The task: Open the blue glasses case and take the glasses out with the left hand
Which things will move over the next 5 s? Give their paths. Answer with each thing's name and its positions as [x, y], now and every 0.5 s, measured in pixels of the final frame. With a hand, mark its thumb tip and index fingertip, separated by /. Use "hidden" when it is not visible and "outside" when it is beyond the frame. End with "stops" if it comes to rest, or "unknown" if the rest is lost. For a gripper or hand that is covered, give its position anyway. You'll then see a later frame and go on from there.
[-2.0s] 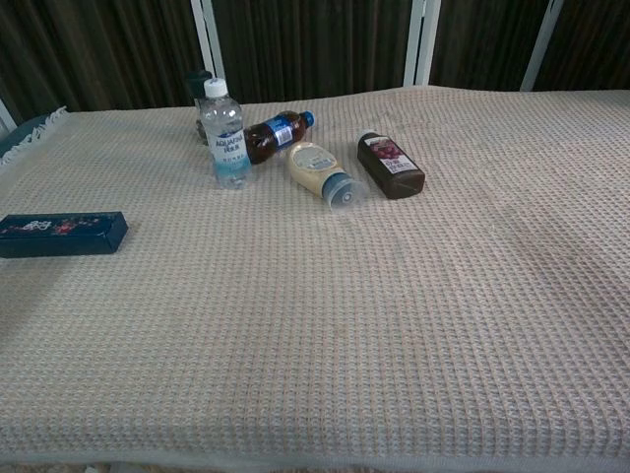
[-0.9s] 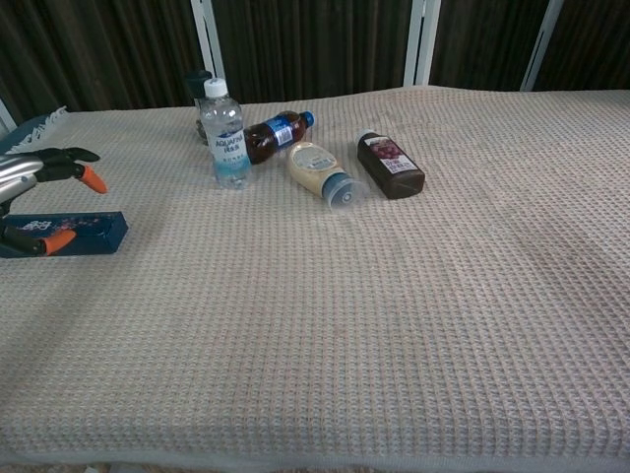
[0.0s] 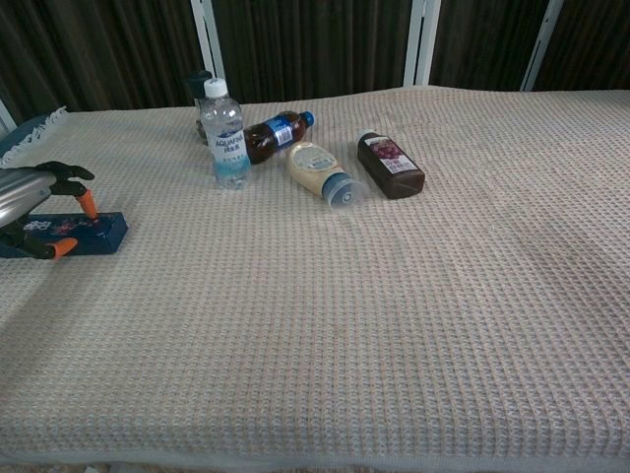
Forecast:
blue glasses case: [60, 235] [60, 235] [66, 229] [77, 227] [80, 227] [78, 228] [69, 243] [57, 269] [67, 295] [101, 296] [127, 285]
wire-rimmed glasses: hidden hidden hidden hidden hidden hidden hidden [91, 272] [106, 277] [126, 269] [136, 259]
left robot hand: [76, 240]/[93, 218] [75, 236]/[90, 221] [89, 205]/[99, 199] [98, 189]/[119, 160] [39, 201]/[67, 198] [8, 224]/[31, 226] [0, 254]/[25, 255] [14, 286]/[60, 281] [51, 303]/[110, 289] [98, 284]/[150, 266] [124, 255]/[167, 230]

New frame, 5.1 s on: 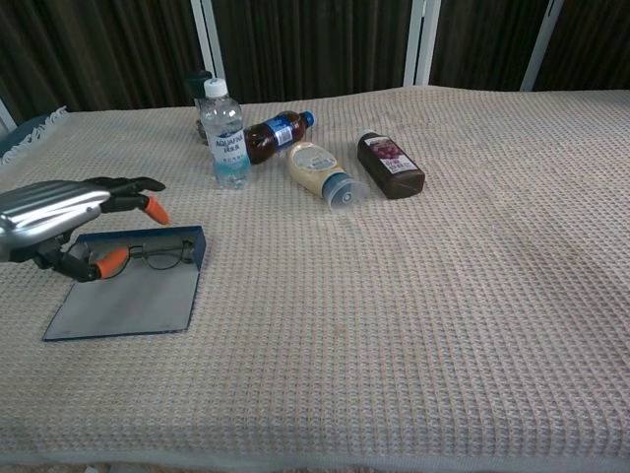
blue glasses case: [130, 283] [130, 283] [130, 283] [129, 284] [126, 287] [124, 288] [124, 284] [124, 261] [123, 240] [120, 230] [117, 216]
wire-rimmed glasses: [137, 258] [137, 258] [137, 258] [136, 259] [133, 262] [132, 263] [133, 257] [131, 234] [121, 244] [113, 291] [115, 291]
left robot hand: [127, 250]/[167, 223] [118, 226]/[146, 204] [131, 241]/[155, 224] [138, 240]/[155, 231] [138, 243]/[152, 234] [138, 243]/[152, 235] [138, 238]/[152, 229] [135, 213]/[149, 203] [129, 192]/[142, 182] [125, 185]/[136, 174] [116, 178]/[127, 149]

